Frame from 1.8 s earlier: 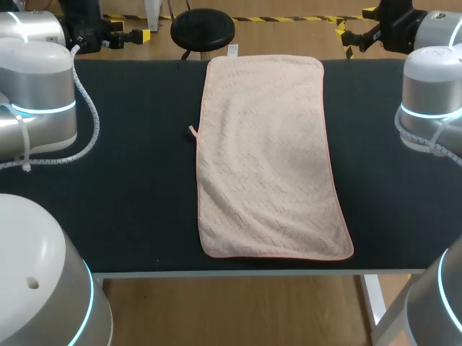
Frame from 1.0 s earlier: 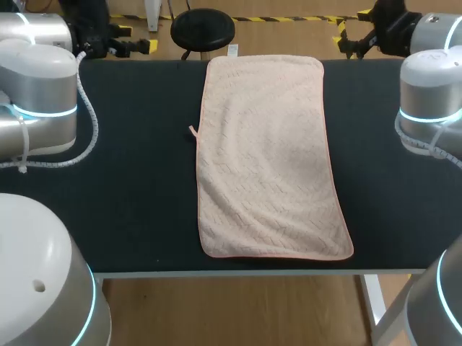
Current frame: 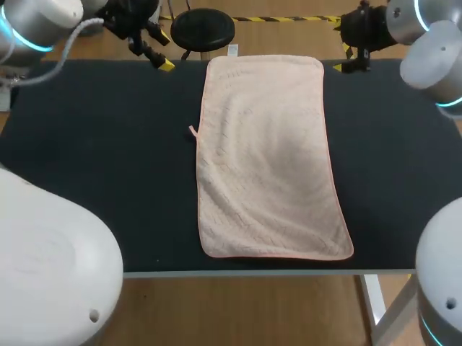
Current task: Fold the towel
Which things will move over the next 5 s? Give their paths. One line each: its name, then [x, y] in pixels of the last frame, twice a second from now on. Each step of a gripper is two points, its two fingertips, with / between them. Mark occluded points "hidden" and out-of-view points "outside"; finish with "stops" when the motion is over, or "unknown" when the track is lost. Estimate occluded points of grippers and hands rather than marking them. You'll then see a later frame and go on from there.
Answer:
pink towel: [267, 158] [267, 158] [267, 158] [267, 158] [267, 158] [267, 158] [267, 158] [267, 158] [267, 156] [267, 148] [267, 139]
robot's left gripper: [171, 45]/[174, 67] [197, 62]/[196, 83] [204, 77]/[201, 97] [206, 83]/[201, 102] [220, 101]/[215, 119] [216, 110]/[212, 127] [218, 114]/[214, 133] [217, 116]/[214, 134] [216, 121]/[215, 129] [216, 119]/[216, 120] [214, 93]/[214, 93]
robot's right gripper: [333, 68]/[332, 34] [332, 92]/[325, 62] [325, 104]/[320, 78] [322, 109]/[316, 85] [318, 126]/[314, 104] [317, 128]/[315, 108] [317, 133]/[314, 114] [317, 135]/[314, 117] [316, 129]/[315, 120] [317, 122]/[316, 122] [321, 95]/[321, 94]

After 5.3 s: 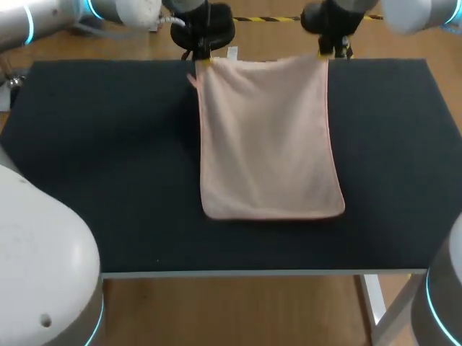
pink towel: [266, 134] [256, 67] [252, 41] [254, 70] [254, 108] [253, 122] [251, 125] stops
robot's left gripper: [210, 62]/[210, 62] outside outside [188, 34]/[188, 35] [193, 85]/[193, 86] [194, 98]/[194, 98] [197, 88]/[198, 93] [187, 86]/[181, 100] [176, 94]/[168, 113] [172, 94]/[169, 117] [172, 95]/[169, 118]
robot's right gripper: [319, 60]/[318, 59] outside outside [325, 28]/[325, 27] [322, 70]/[322, 69] [312, 90]/[312, 90] [307, 91]/[307, 81] [311, 99]/[309, 73] [314, 105]/[309, 79] [317, 103]/[309, 78] [320, 96]/[319, 72]

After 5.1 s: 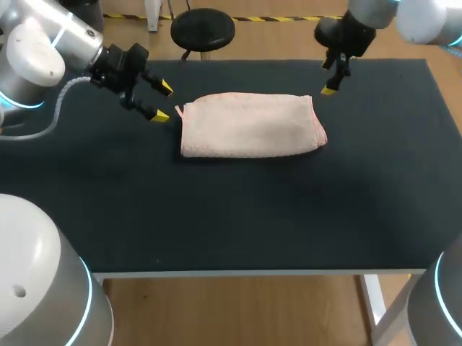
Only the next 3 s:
robot's right gripper: [323, 95]/[323, 73] [328, 87]/[333, 74] [319, 105]/[324, 104] [319, 106]/[324, 118] [312, 108]/[320, 125] [305, 111]/[314, 128] [294, 112]/[303, 129]

